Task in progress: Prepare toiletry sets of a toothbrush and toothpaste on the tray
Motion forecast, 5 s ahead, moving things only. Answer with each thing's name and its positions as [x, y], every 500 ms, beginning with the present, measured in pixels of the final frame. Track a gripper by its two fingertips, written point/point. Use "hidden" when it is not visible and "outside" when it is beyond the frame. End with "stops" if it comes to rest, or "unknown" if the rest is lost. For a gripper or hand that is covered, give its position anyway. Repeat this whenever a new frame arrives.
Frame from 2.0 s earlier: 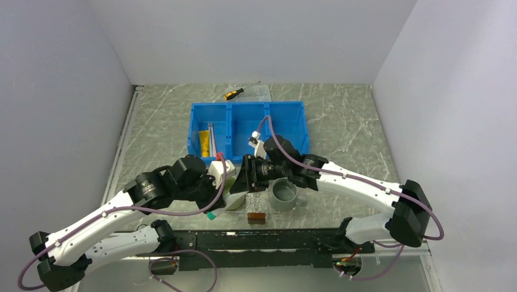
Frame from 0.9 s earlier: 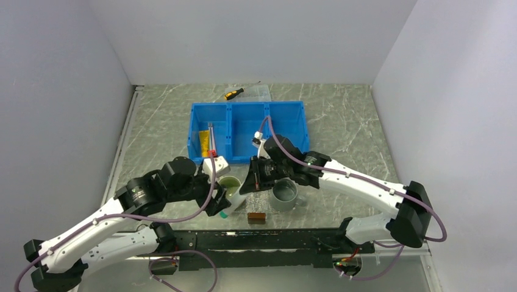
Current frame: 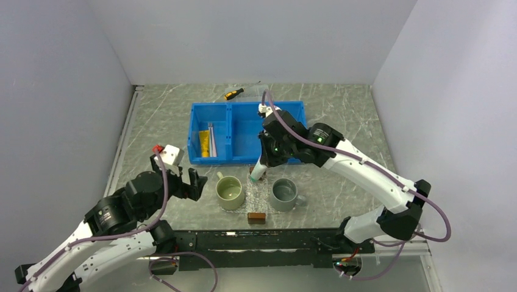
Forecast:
robot's left gripper: [182, 168]/[206, 177] [168, 169]/[193, 174] [168, 169]/[194, 174] [169, 169]/[194, 174] [169, 169]/[195, 174] [170, 169]/[196, 174] [170, 169]/[196, 174] [170, 169]/[196, 174] [175, 170]/[201, 175] [183, 159]/[209, 163] [194, 139]/[214, 139]
robot's right gripper: [263, 161]/[264, 160] [262, 163]/[262, 163] [259, 167]/[259, 166] [258, 168]/[259, 168] [258, 171]/[259, 171] [258, 173]/[259, 172] [257, 174]/[259, 172] [253, 173]/[262, 169] [252, 165]/[264, 160] [268, 169]/[282, 165] [282, 169]/[294, 166]

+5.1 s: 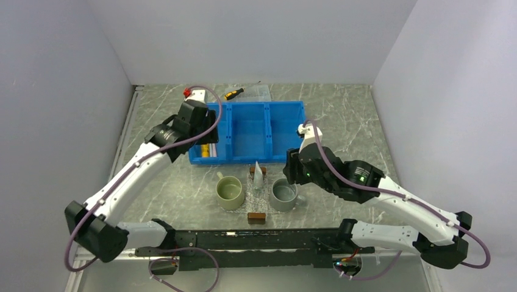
pink toothbrush: [213, 141] [213, 141] [213, 141] [213, 141] [213, 141] [213, 141] [213, 141] [214, 136] [216, 143] [224, 177] [230, 204]
robot's left gripper: [197, 134]/[215, 134] [202, 125]/[214, 123] [208, 137]/[217, 136] [212, 138]/[219, 137] [211, 139]/[218, 138] [213, 140]/[216, 139] [214, 140]/[214, 140] [215, 127]/[215, 127] [217, 137]/[217, 137] [226, 179]/[226, 179] [231, 204]/[231, 204]
robot's right gripper: [285, 170]/[296, 167] [289, 172]/[300, 169] [292, 176]/[303, 173] [297, 180]/[307, 176] [297, 181]/[307, 177] [297, 181]/[307, 178] [296, 182]/[306, 179] [291, 181]/[301, 177] [274, 173]/[283, 168] [258, 176]/[267, 166] [251, 190]/[258, 178]

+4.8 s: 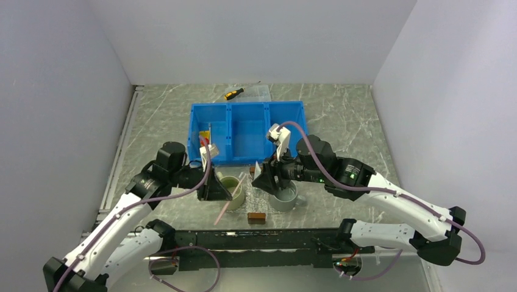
pink toothbrush: [230, 199] [230, 211] [230, 215] [230, 215] [230, 215] [234, 215] [249, 204] [262, 189] [264, 180] [261, 181] [260, 182]
robot's left gripper: [231, 197]/[231, 197] [230, 212]/[230, 212] [230, 215]/[230, 215] [230, 216]/[230, 216] [230, 215]/[230, 216] [230, 203]/[230, 217] [225, 194]/[230, 212] [223, 192]/[231, 209] stops
robot's right gripper: [252, 183]/[261, 172] [252, 201]/[255, 187] [242, 206]/[244, 193] [239, 206]/[240, 196] [239, 201]/[239, 201] [240, 202]/[240, 201] [254, 193]/[254, 192] [266, 180]/[267, 179] [265, 174]/[266, 173] [260, 176]/[261, 176] [257, 178]/[258, 178]

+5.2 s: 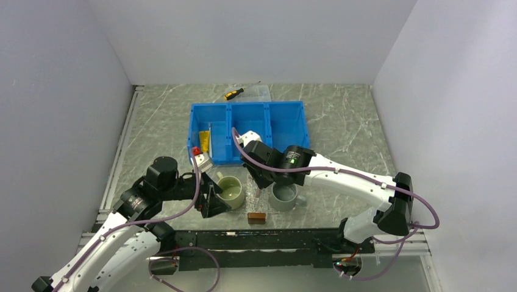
robot's left gripper: [222, 191]/[231, 207] [222, 191]/[231, 207] [222, 190]/[231, 207] [222, 191]/[231, 207] [222, 191]/[231, 206] [222, 191]/[231, 206] [223, 191]/[231, 206] [223, 191]/[232, 206] [218, 185]/[231, 198] [206, 149]/[225, 154] [203, 130]/[220, 131]
robot's right gripper: [258, 179]/[259, 179] [258, 180]/[259, 179] [256, 180]/[257, 180] [257, 180]/[257, 180] [258, 181]/[259, 180] [261, 183]/[264, 181] [265, 187]/[269, 185] [262, 186]/[271, 181] [260, 176]/[273, 169] [272, 173]/[286, 167] [285, 174]/[298, 168]

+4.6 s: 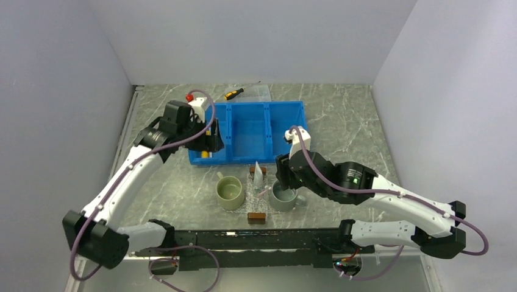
robot's left gripper: [204, 143]/[223, 146] [203, 127]/[219, 126] [203, 128]/[216, 127] [204, 128]/[216, 128] [207, 128]/[216, 127] [208, 129]/[216, 129] [212, 131]/[219, 131] [213, 133]/[220, 133] [218, 134]/[224, 135] [217, 139]/[223, 139] [211, 139]/[218, 139]
robot's right gripper: [277, 174]/[291, 168] [286, 174]/[299, 168] [292, 180]/[304, 173] [293, 182]/[306, 176] [293, 183]/[306, 176] [293, 183]/[306, 176] stops

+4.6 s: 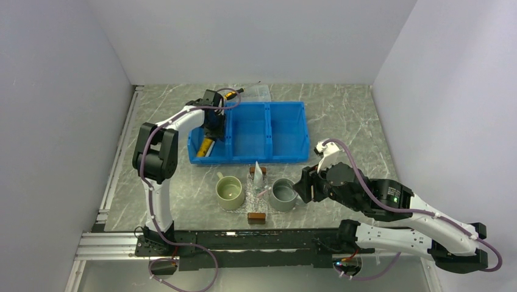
light blue toothbrush: [213, 143] [212, 142] [210, 141] [209, 141] [208, 141] [208, 141] [208, 140] [209, 132] [208, 136] [218, 164] [225, 190]
robot's left gripper: [216, 139]/[223, 140] [210, 139]/[217, 139] [208, 138]/[214, 138] [205, 136]/[212, 136] [206, 139]/[212, 140] [207, 140]/[209, 140] [210, 141]/[210, 141] [211, 125]/[211, 125] [209, 134]/[209, 134] [219, 163]/[219, 163] [224, 188]/[224, 188]
robot's right gripper: [293, 186]/[306, 179] [293, 187]/[305, 180] [293, 187]/[305, 181] [293, 187]/[305, 181] [293, 188]/[306, 181] [294, 188]/[306, 182] [294, 188]/[306, 182] [290, 187]/[302, 181] [275, 186]/[287, 180] [257, 182]/[269, 175] [242, 188]/[251, 177]

